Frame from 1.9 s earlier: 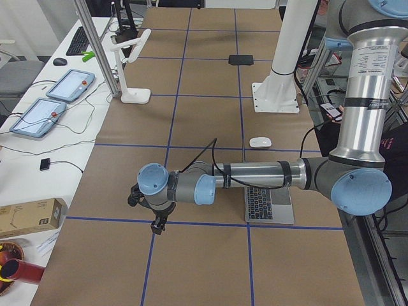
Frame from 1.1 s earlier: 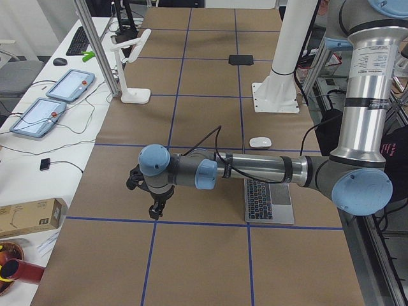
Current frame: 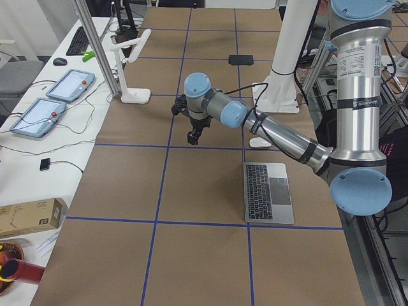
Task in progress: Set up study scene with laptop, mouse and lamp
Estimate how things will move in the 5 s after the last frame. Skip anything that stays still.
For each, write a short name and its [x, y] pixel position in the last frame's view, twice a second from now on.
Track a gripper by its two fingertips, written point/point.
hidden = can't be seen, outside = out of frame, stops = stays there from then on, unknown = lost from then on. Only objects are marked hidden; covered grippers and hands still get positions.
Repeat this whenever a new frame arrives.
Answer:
robot's left gripper: [195, 144]/[206, 128] [212, 132]/[224, 117] [222, 124]/[237, 113] [224, 123]/[241, 116] [231, 133]/[248, 125] [236, 140]/[252, 130] [239, 140]/[255, 130] [236, 142]/[253, 134] [234, 146]/[252, 138] [230, 147]/[248, 142] [229, 150]/[246, 147]

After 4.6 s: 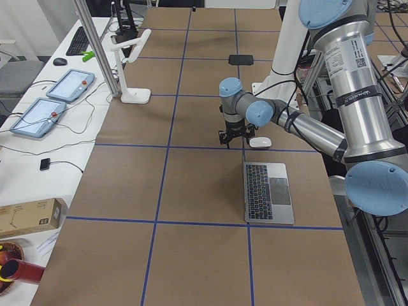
grey open laptop: [266, 191] [266, 191] [266, 191] [266, 190] [265, 188] [263, 186] [259, 182] [253, 179] [240, 173] [227, 168] [210, 153]
robot's left gripper: [229, 148]/[247, 144] [229, 150]/[246, 147] [231, 151]/[246, 148] [237, 150]/[241, 150] [238, 149]/[240, 149] [236, 147]/[237, 147] [233, 144]/[234, 144] [230, 142]/[231, 142] [224, 140]/[225, 140] [208, 126]/[209, 126] [193, 109]/[194, 110]

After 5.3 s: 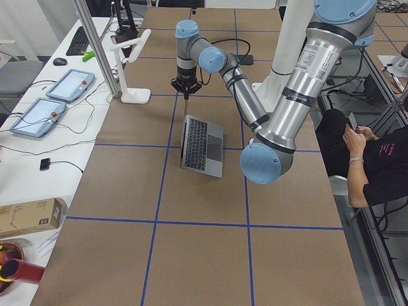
grey open laptop: [200, 143] [189, 130] [192, 122] [196, 114] [195, 113] [192, 114] [188, 115] [187, 113] stops
robot's left gripper: [186, 99]/[187, 99] [177, 85]/[178, 85] [181, 77]/[182, 77] [185, 72]/[185, 72] [180, 72]/[181, 73] [176, 75]/[177, 75] [175, 75]/[176, 75] [173, 74]/[174, 75] [172, 72]/[173, 72] [172, 72]/[173, 72] [176, 74]/[176, 74]

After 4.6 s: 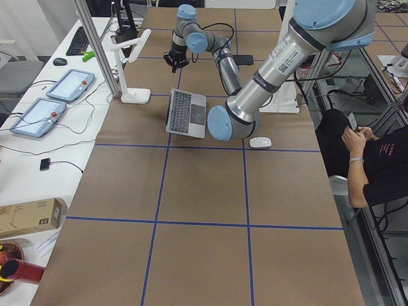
robot's left gripper: [173, 72]/[174, 73] [176, 75]/[177, 75] [176, 75]/[177, 75] [173, 73]/[179, 75] [173, 74]/[181, 76] [175, 80]/[185, 82] [177, 96]/[193, 95] [172, 123]/[190, 118] [172, 141]/[189, 134] [175, 153]/[192, 144] [177, 155]/[193, 146]
robot's right gripper: [192, 15]/[192, 10] [193, 15]/[192, 10] [193, 15]/[192, 10] [192, 15]/[192, 10] [191, 15]/[191, 10] [192, 18]/[191, 14] [200, 23]/[198, 21] [211, 34]/[210, 31] [218, 36]/[218, 34] [226, 47]/[226, 44] [232, 51]/[232, 48]

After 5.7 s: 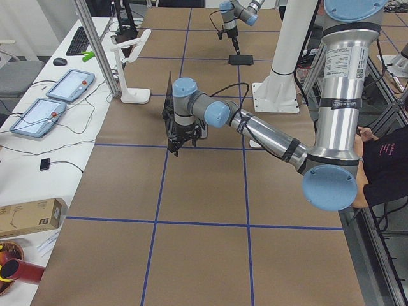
black mouse pad: [241, 60] [241, 60] [241, 60] [241, 60] [241, 60] [241, 60] [241, 60] [239, 59] [236, 57] [233, 56] [219, 53]
robot's right gripper: [238, 54]/[237, 51] [238, 55]/[237, 52] [239, 55]/[238, 54] [239, 56]/[238, 54] [239, 55]/[238, 54] [239, 56]/[239, 54] [240, 56]/[239, 55] [239, 55]/[239, 55] [237, 54]/[237, 54] [232, 49]/[232, 49] [218, 43]/[218, 43]

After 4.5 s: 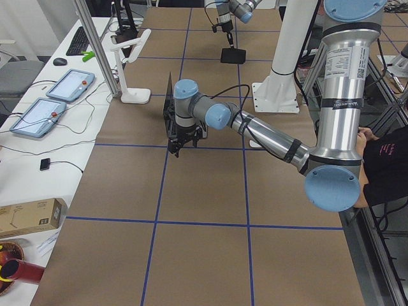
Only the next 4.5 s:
black mouse pad: [233, 56] [219, 53] [205, 51] [198, 52] [191, 64] [189, 70] [189, 76] [188, 82] stops
robot's left gripper: [177, 156]/[194, 147] [178, 156]/[195, 147] [177, 157]/[193, 147] [175, 162]/[191, 151] [174, 169]/[190, 157] [174, 173]/[189, 160] [174, 173]/[189, 161] [174, 172]/[189, 160] [173, 167]/[187, 154] [190, 158]/[198, 142]
robot's right gripper: [232, 49]/[232, 49] [218, 43]/[218, 43] [205, 43]/[205, 43] [197, 46]/[197, 46] [190, 58]/[190, 58] [186, 63]/[186, 62] [187, 63]/[187, 62] [188, 64]/[187, 59] [192, 57]/[189, 50] [192, 47]/[189, 40]

